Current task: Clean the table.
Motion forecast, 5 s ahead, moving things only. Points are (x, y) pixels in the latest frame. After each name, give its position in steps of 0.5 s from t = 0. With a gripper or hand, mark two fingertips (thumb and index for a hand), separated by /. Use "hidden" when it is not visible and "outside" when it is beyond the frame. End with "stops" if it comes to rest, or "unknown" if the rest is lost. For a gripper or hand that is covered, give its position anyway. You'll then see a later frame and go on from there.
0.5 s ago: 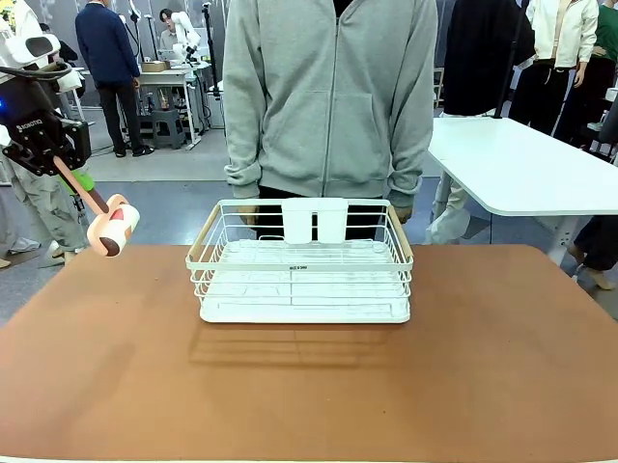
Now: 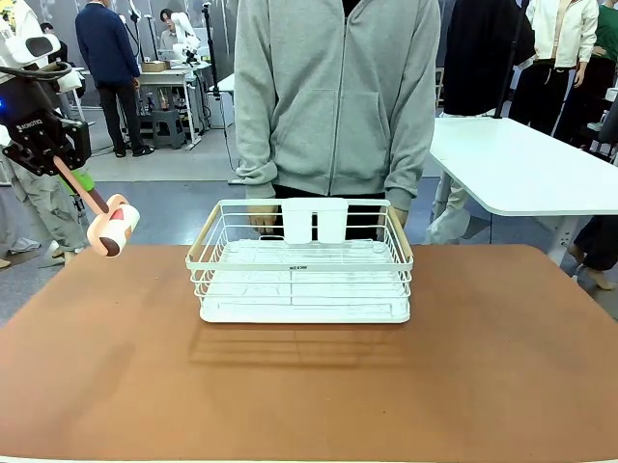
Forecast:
pink lint roller: (104, 214) (108, 212) (111, 210) (115, 207) (125, 238) (131, 250) (136, 258) (138, 265) (137, 269) (136, 275) (136, 281)
human hand on the left: (273, 226)/(268, 234) (265, 225)/(260, 234) (256, 225)/(252, 233) (247, 225)/(244, 232) stops
human hand on the right: (394, 222)/(397, 229) (382, 223)/(385, 230) (370, 224)/(373, 231) (358, 225)/(361, 232) (353, 225)/(355, 233) stops
robot's left gripper: (88, 188)/(78, 191) (89, 188)/(78, 191) (96, 194)/(85, 199) (105, 187)/(98, 194) (116, 219)/(112, 227) (122, 232)/(119, 240) (127, 241)/(124, 249) (130, 245)/(124, 259) (129, 235)/(118, 262) (118, 232)/(101, 268) (107, 207)/(84, 243)

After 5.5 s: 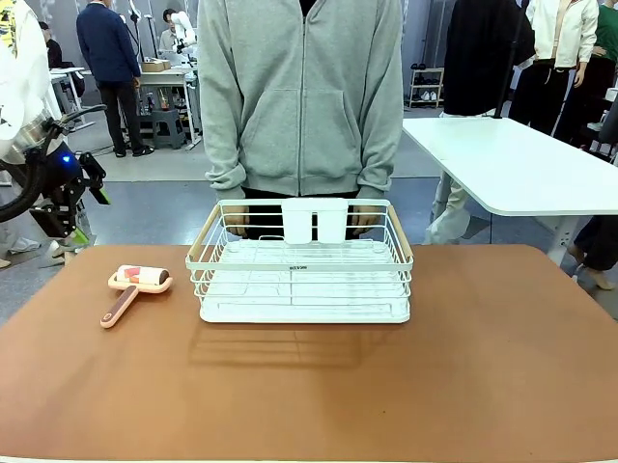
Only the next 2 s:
human hand on the left: (247, 227)/(244, 235) (253, 229)/(249, 238) (256, 231)/(252, 240) (244, 228)/(240, 237) (228, 224)/(224, 234)
human hand on the right: (353, 226)/(355, 234) (360, 228)/(362, 237) (374, 230)/(376, 239) (372, 230)/(375, 239) (366, 230)/(370, 238)

